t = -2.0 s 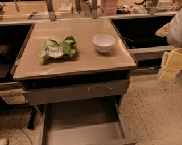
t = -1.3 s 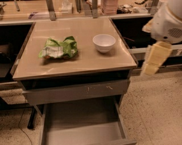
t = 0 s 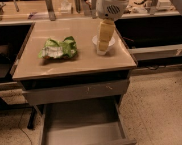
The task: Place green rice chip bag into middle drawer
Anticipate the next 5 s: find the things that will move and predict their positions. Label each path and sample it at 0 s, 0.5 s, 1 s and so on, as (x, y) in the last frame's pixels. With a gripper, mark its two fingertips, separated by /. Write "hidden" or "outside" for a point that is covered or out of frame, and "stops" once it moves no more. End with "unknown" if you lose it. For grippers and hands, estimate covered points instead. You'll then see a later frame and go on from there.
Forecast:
robot gripper: (101, 54)/(97, 15) (90, 49)/(85, 12) (79, 45)/(73, 9) (70, 42)/(65, 8) (67, 43)/(63, 12) (64, 46)/(63, 17) (61, 51)/(62, 25) (58, 55)/(60, 29) (56, 58)/(58, 33) (54, 59)/(57, 39) (53, 61)/(57, 45)

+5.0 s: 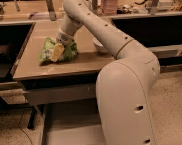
green rice chip bag: (58, 51) (58, 51) (58, 50) (60, 51) (61, 52) (60, 57) (59, 61) (60, 79) (61, 98) (62, 103) (64, 111)
robot gripper: (53, 61)/(57, 45) (53, 60)/(56, 52) (53, 59)/(55, 54) (54, 60)/(56, 55) (55, 61)/(56, 56) (53, 66)/(55, 61) (52, 70)/(54, 65) (51, 87)/(53, 82) (53, 106)/(55, 101) (54, 111)/(56, 105) (56, 117)/(57, 112)

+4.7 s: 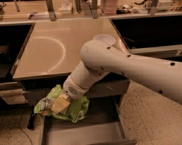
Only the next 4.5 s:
green rice chip bag: (63, 105) (65, 113) (67, 121) (68, 127) (70, 129) (73, 127) (75, 126) (75, 125) (75, 126) (75, 126)
robot gripper: (54, 112)/(56, 106) (56, 119)/(58, 114) (59, 126)/(60, 122) (60, 131)/(61, 127) (62, 132)/(63, 128) (66, 129)/(67, 125) (69, 126)/(69, 122) (69, 124)/(70, 121) (69, 125)/(69, 121) (68, 125)/(69, 120)

